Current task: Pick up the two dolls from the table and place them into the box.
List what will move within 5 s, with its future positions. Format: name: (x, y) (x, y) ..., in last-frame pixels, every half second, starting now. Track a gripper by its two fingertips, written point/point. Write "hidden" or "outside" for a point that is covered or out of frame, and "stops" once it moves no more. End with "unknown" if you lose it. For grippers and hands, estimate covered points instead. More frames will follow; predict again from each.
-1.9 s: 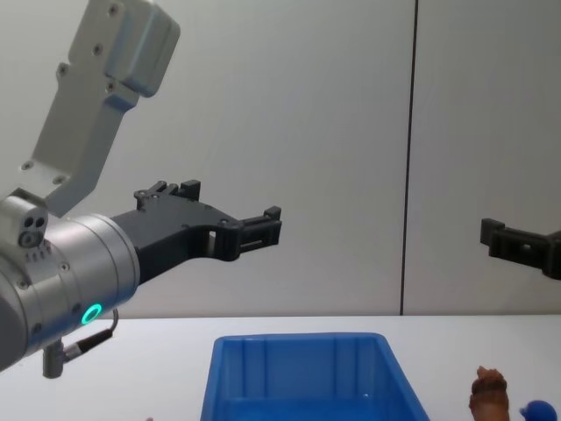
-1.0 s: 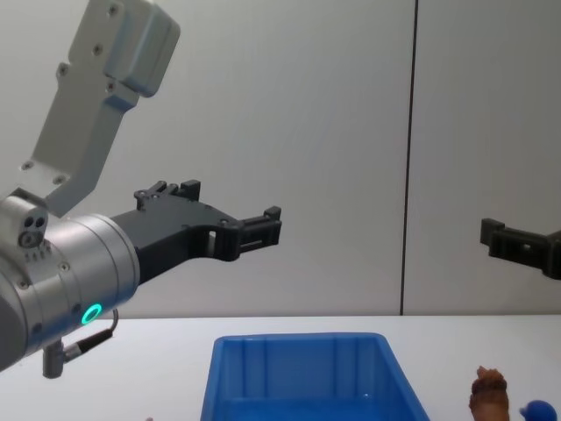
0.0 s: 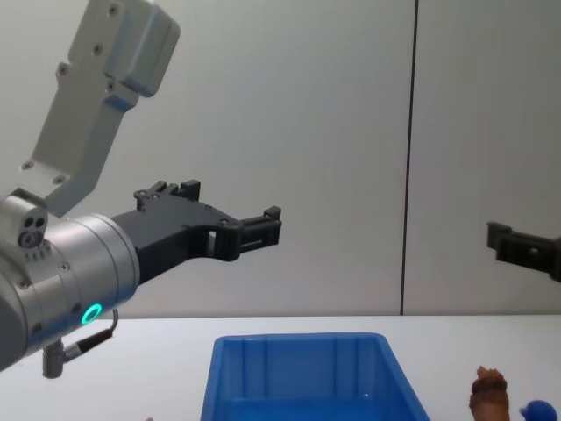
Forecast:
blue toy duck: (539, 416) (539, 416) (539, 416) (539, 416) (539, 416) (534, 418) (529, 418) (534, 411) (544, 361) (525, 257) (470, 204)
robot's right gripper: (490, 243)/outside outside outside outside outside outside outside outside (528, 381)/(549, 370) (506, 272)/(522, 265) (453, 219)/(463, 216)

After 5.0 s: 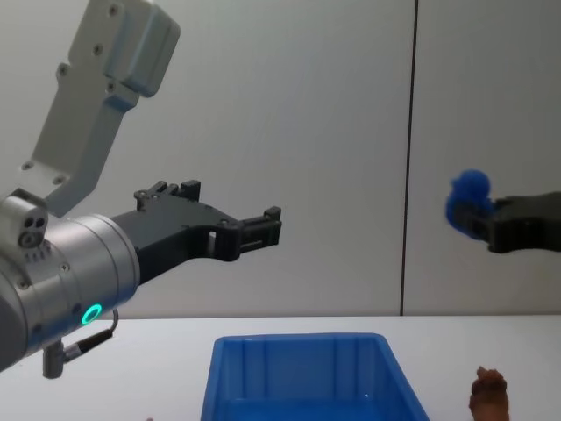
blue toy duck: (470, 204) (415, 256) (360, 307) (327, 338) hidden hidden hidden hidden hidden hidden hidden
robot's right gripper: (453, 219)/(463, 216) (380, 256)/(387, 253) (332, 338)/(341, 333) (302, 376)/(336, 355) (290, 391)/(345, 355) (356, 374)/(411, 344) (470, 384)/(530, 359) (542, 408)/outside outside outside outside

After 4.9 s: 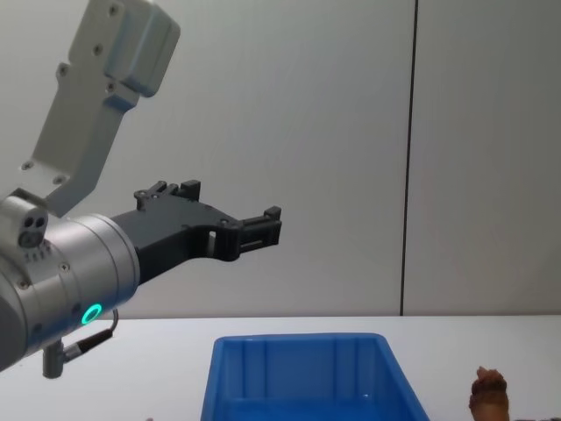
brown toy lion: (489, 402) (487, 401) (485, 401) (476, 402) (467, 392) (452, 342) (436, 291) (403, 314) (356, 385) (337, 414) (337, 414)
robot's right gripper: outside outside outside outside outside (486, 386)/(507, 380) (454, 317)/(474, 309) (388, 320)/(406, 311) (310, 380)/(346, 356) (304, 366)/(358, 332) (375, 296)/(431, 271)

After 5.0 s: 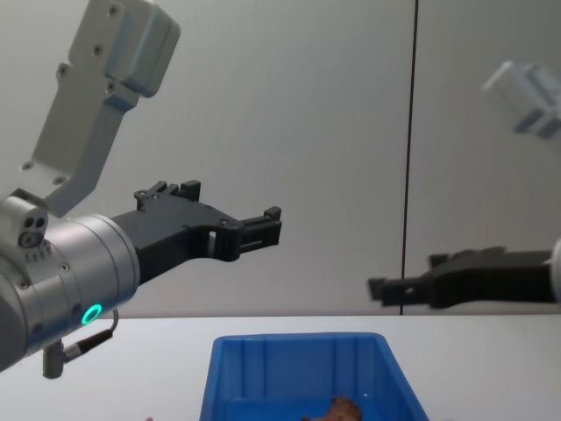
robot's left gripper: (195, 189)/(270, 216) (193, 196)/(267, 223) (163, 243)/(236, 271) (110, 329)/(188, 356) outside outside outside outside outside outside outside
robot's right gripper: (375, 296)/(431, 271) (462, 248)/(525, 230) outside outside outside outside stops

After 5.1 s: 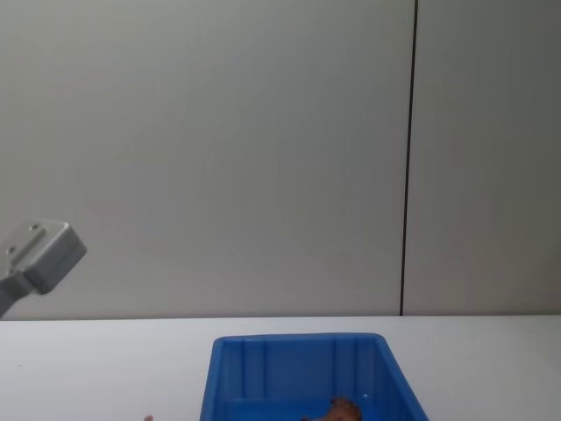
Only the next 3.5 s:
brown toy lion: (337, 414) (337, 414) (337, 414) (337, 414) (337, 414) (337, 414) (340, 415) (350, 418)
pink toy pig: (148, 419) (120, 394) (157, 344) (193, 293) (230, 243) (260, 255) (279, 289) (253, 407)
robot's left gripper: outside (92, 393)/(120, 400) (113, 277)/(140, 281) (177, 202)/(202, 202) (210, 243)/(233, 244) (237, 270)/(258, 271) (268, 264)/(292, 264) (265, 263)/(312, 264)

